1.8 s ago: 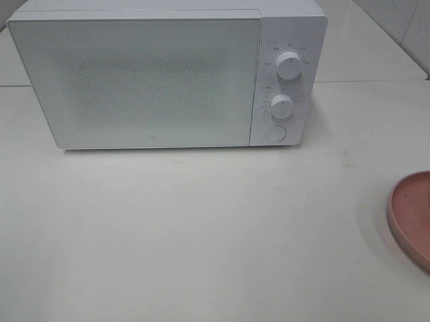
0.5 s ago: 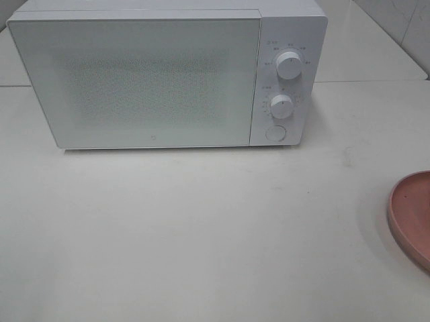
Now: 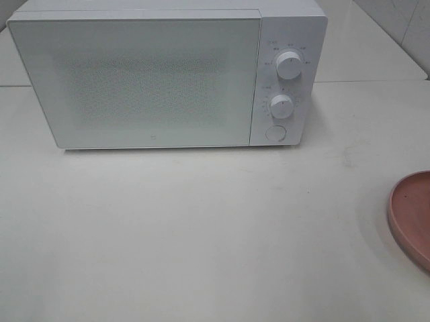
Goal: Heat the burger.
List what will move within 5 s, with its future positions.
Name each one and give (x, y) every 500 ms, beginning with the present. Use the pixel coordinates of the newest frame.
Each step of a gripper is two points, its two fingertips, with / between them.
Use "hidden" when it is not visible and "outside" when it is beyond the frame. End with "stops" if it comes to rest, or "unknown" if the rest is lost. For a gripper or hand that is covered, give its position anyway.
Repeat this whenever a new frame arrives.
black robot gripper: outside outside (420, 74)/(429, 78) (398, 82)/(429, 83) (321, 125)/(383, 121) (299, 141)/(368, 137) (282, 153)/(356, 151) (288, 146)/(353, 158) (301, 142)/(334, 178) (308, 159)/(313, 176) (305, 149)/(308, 161)

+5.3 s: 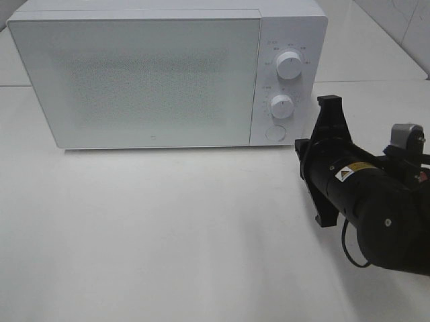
white microwave door: (143, 82) (143, 82) (143, 82) (143, 82) (143, 82) (141, 87) (124, 117) (95, 143) (89, 146) stops
black robot gripper: (302, 143)/(305, 153) (281, 147)/(283, 154) (273, 139)/(275, 144) (277, 135)/(278, 140) (273, 131)/(275, 136) (272, 131)/(273, 135) (272, 130)/(273, 134) (273, 129)/(274, 134) (274, 133)/(276, 138) (277, 146)/(279, 151) (269, 164)/(271, 170)

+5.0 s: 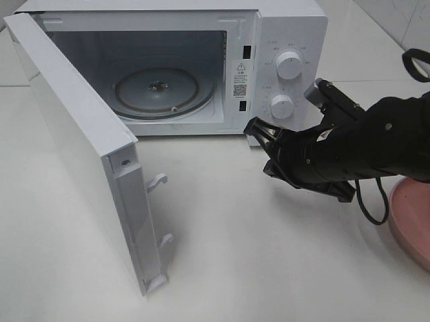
pink plate: (413, 219) (413, 219) (413, 219) (413, 219) (413, 219) (413, 219) (414, 220) (417, 223) (423, 224) (426, 225) (424, 216)
black robot gripper: (269, 164)/(271, 170) (292, 193)/(300, 198) (333, 214)/(355, 210) (373, 234)/(410, 223) (373, 239)/(412, 224) (373, 244)/(414, 226) (382, 244)/(412, 229) (397, 243)/(411, 232) (414, 244)/(422, 234) (421, 245)/(427, 236) (423, 243)/(428, 233)

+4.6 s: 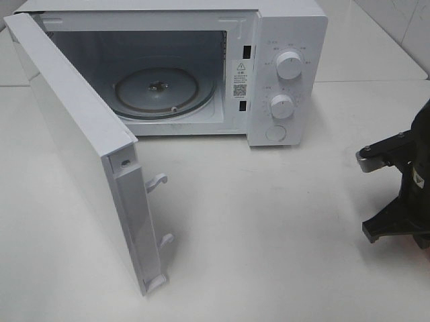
pink plate: (426, 225) (423, 214) (420, 203) (411, 193) (391, 185) (361, 175) (322, 167) (298, 168) (278, 169) (262, 164) (235, 158)
burger: hidden hidden hidden (414, 148) (387, 142) (341, 136) (294, 136) (266, 140) (246, 141) (233, 138) (209, 135)
black robot gripper: (422, 246)/(427, 236) (423, 242)/(428, 233) (424, 239)/(428, 229) (422, 236)/(426, 224) (407, 231)/(409, 216) (385, 220)/(384, 204) (360, 210)/(358, 194) (344, 206)/(340, 190) (330, 200)/(326, 186) (318, 186)/(314, 172) (289, 173)/(285, 160)

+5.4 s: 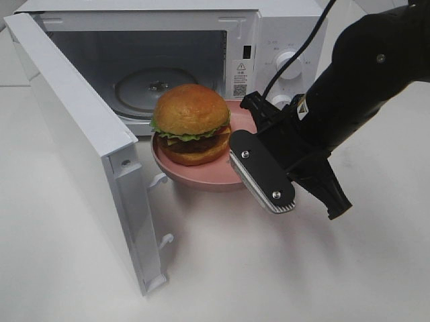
pink plate: (214, 146) (195, 134) (176, 123) (170, 113) (164, 103) (163, 95) (160, 89) (160, 84) stops
burger: (191, 125) (172, 117) (152, 109) (148, 97) (143, 84) (142, 76) (140, 69) (140, 64) stops
black robot gripper: (265, 156)/(261, 144) (242, 144)/(238, 132) (218, 131)/(215, 120) (206, 124)/(203, 112) (194, 116)/(191, 105) (187, 109)/(183, 99) (178, 104)/(176, 94) (174, 100)/(172, 90) (174, 104)/(172, 83) (176, 121)/(177, 68) (191, 136)/(194, 69)

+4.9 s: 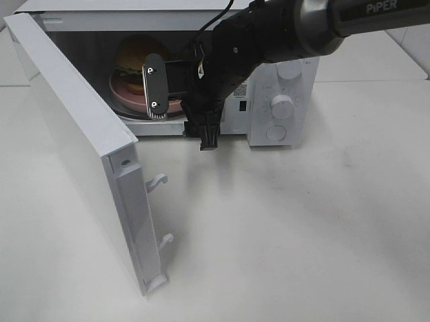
black robot gripper: (187, 133)/(189, 68) (210, 148)/(214, 72) (240, 166)/(248, 84) (281, 189)/(301, 107) (343, 214)/(382, 132) outside outside outside outside outside outside

